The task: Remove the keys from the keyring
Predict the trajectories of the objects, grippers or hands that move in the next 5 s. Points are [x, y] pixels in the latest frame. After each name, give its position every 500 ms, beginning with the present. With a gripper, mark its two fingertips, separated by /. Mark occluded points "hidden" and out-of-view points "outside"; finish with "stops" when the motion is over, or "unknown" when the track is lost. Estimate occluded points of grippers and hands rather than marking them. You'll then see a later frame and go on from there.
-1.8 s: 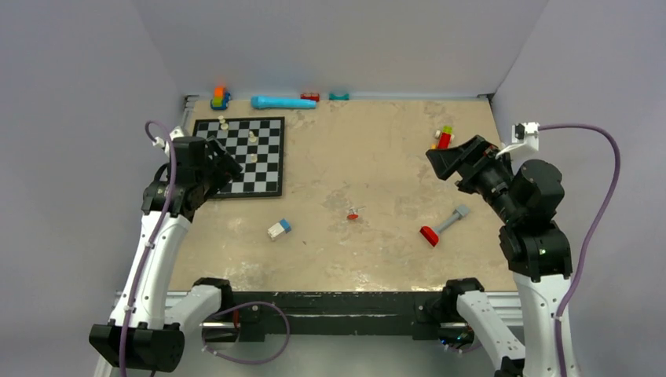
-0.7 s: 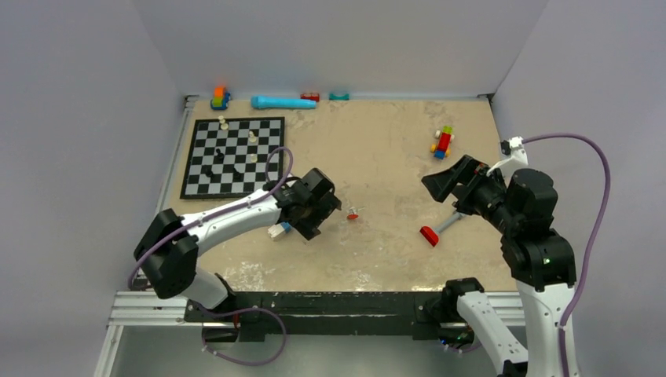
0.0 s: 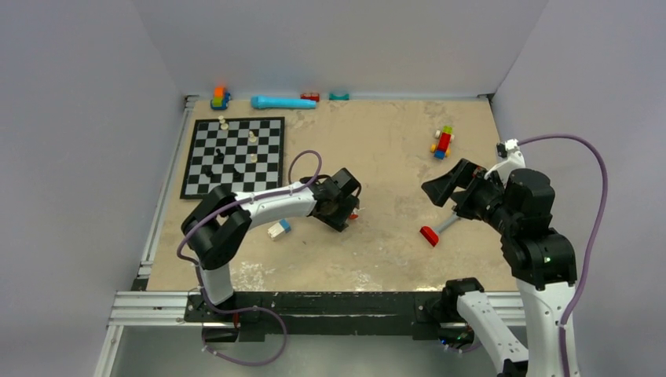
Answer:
keyring with red tag and silver key: [353, 215] [354, 215] [358, 214] [360, 213] [360, 212] [360, 212] [362, 212] [361, 202] [361, 168] [344, 138] [331, 113]
robot's left gripper: [346, 224]/[355, 209] [349, 224]/[356, 214] [355, 218]/[357, 215] [352, 214]/[352, 214] [349, 198]/[352, 196] [341, 224]/[356, 209] [355, 219]/[360, 212] [357, 210]/[357, 210] [356, 169]/[356, 169] [342, 137]/[342, 137] [323, 116]/[323, 116]
robot's right gripper: [424, 183]/[451, 193] [424, 182]/[451, 192] [423, 182]/[450, 191] [422, 183]/[449, 191] [417, 181]/[441, 187] [414, 182]/[438, 189] [416, 185]/[439, 192] [415, 181]/[438, 188] [406, 158]/[420, 160] [410, 134]/[420, 124] [379, 115]/[394, 98]

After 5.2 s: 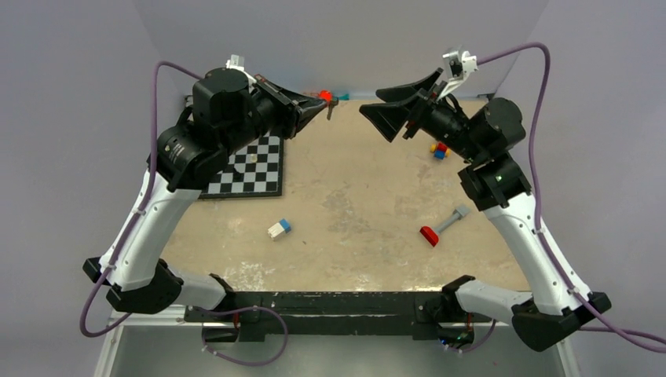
keyring with red tag and silver key: [328, 101] [330, 91] [336, 82] [338, 73] [340, 73] [340, 70] [337, 64] [335, 65] [333, 64] stops
robot's left gripper: [324, 102]/[324, 102] [326, 94]/[326, 94] [331, 85]/[331, 85] [333, 76]/[333, 76] [336, 77]/[336, 77] [335, 74]/[335, 74] [331, 68]/[331, 68] [330, 69]/[330, 69] [329, 70]/[329, 70] [330, 70]/[330, 70] [326, 75]/[325, 73]
robot's right gripper: [361, 107]/[377, 91] [346, 96]/[360, 78] [342, 100]/[350, 76] [338, 97]/[343, 76] [341, 82]/[344, 67] [341, 81]/[344, 66] [341, 80]/[343, 66] [339, 75]/[342, 63] [336, 71]/[338, 62] [336, 65]/[337, 61] [335, 64]/[335, 64]

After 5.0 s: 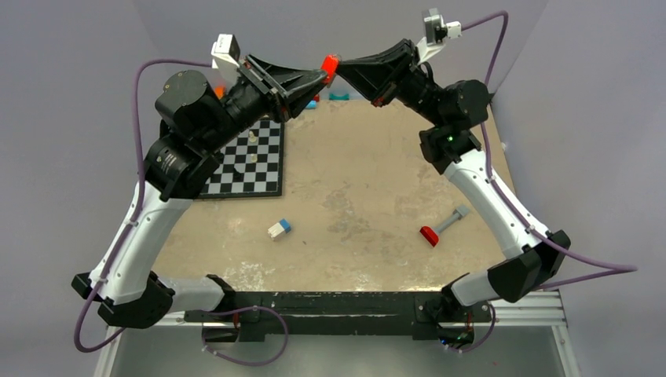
keyring with red tag and silver key: [330, 68] [339, 89] [343, 125] [344, 162] [340, 168] [340, 167] [340, 166] [341, 168] [339, 168] [334, 163] [330, 159]
robot's left gripper: [325, 79]/[325, 71] [305, 103]/[311, 79] [293, 116]/[312, 128] [317, 133]/[329, 146] [328, 140]/[335, 148] [333, 147]/[337, 152] [339, 150]/[340, 153] [339, 151]/[339, 151] [339, 153]/[339, 153] [334, 146]/[334, 146] [331, 141]/[331, 141]
robot's right gripper: [335, 65]/[335, 65] [344, 81]/[344, 81] [340, 132]/[340, 132] [345, 157]/[345, 157] [341, 159]/[341, 159] [340, 159]/[340, 159] [340, 159]/[340, 159] [340, 160]/[340, 160] [340, 160]/[340, 160] [336, 153]/[336, 153] [332, 148]/[332, 148]

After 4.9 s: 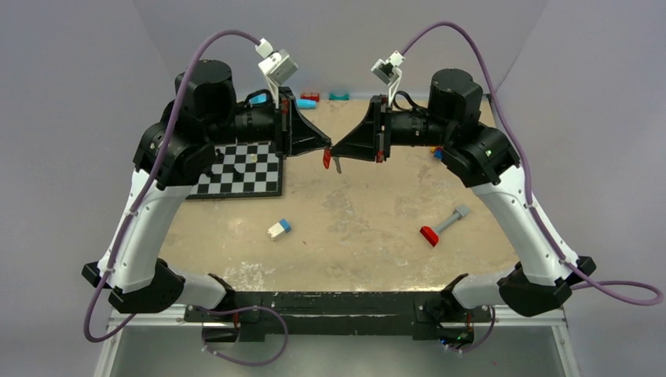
keyring with red tag and silver key: [331, 159] [326, 153] [324, 146] [323, 142] [324, 138] [327, 133] [329, 136] [328, 147] [329, 158] [332, 163] [330, 170]
robot's left gripper: [331, 142]/[331, 142] [327, 134]/[327, 134] [327, 127]/[327, 127] [324, 122]/[324, 122] [321, 119]/[321, 119] [317, 116]/[321, 118] [300, 112]/[314, 123] [311, 122]/[320, 135] [321, 142]/[327, 152] [326, 153]/[328, 157] [328, 153]/[329, 156]
robot's right gripper: [333, 149]/[333, 148] [329, 141]/[329, 141] [327, 135]/[327, 135] [326, 130]/[326, 129] [325, 127]/[325, 127] [326, 123]/[326, 122] [332, 123]/[332, 123] [330, 137]/[330, 137] [331, 150]/[331, 150] [332, 156]/[332, 156] [330, 160]/[330, 160]

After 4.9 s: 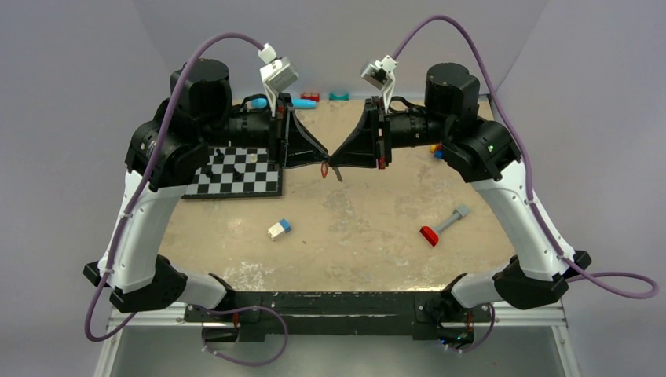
keyring with red tag and silver key: [330, 170] [331, 171] [330, 166] [328, 160] [326, 155] [325, 151] [323, 146] [325, 140] stops
robot's left gripper: [328, 152]/[330, 156] [329, 154]/[329, 154] [330, 150]/[330, 150] [327, 145]/[327, 145] [327, 140]/[327, 140] [326, 136]/[326, 136] [324, 128]/[324, 128] [324, 121]/[324, 121] stops
robot's right gripper: [330, 159]/[330, 159] [331, 160]/[331, 160] [327, 160]/[328, 149] [327, 151]/[327, 146] [327, 149]/[327, 149] [327, 147]/[327, 147] [326, 140]/[326, 140] [325, 138]/[325, 135] [326, 143]/[327, 135] [331, 131]/[333, 123] [327, 126]/[327, 125]

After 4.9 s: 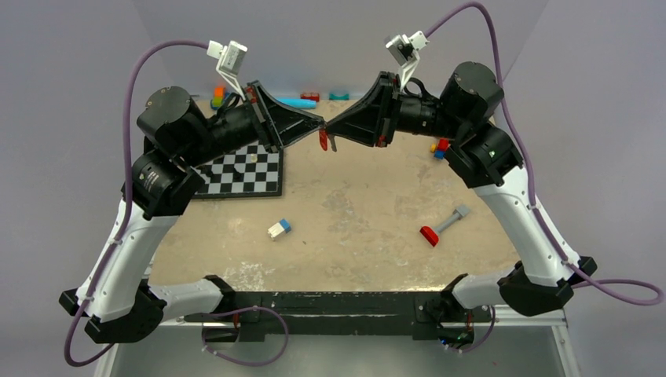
keyring with red tag and silver key: [327, 137] [325, 137] [322, 137] [319, 130] [317, 125] [316, 126] [321, 135] [328, 145] [332, 152] stops
robot's left gripper: [323, 120]/[323, 120] [322, 119]/[322, 119] [320, 117]/[320, 117] [315, 108]/[315, 108] [312, 101]/[312, 101] [309, 99]/[310, 99] [280, 93]/[297, 101] [318, 101]/[323, 110] [323, 120]/[325, 126] [325, 128]/[326, 132] [325, 131]/[326, 133]
robot's right gripper: [327, 127]/[327, 124] [326, 128]/[327, 124] [326, 126]/[326, 126] [322, 120]/[322, 120] [321, 115]/[321, 115] [319, 113]/[319, 113] [322, 123]/[322, 123] [332, 136]/[332, 136] stops

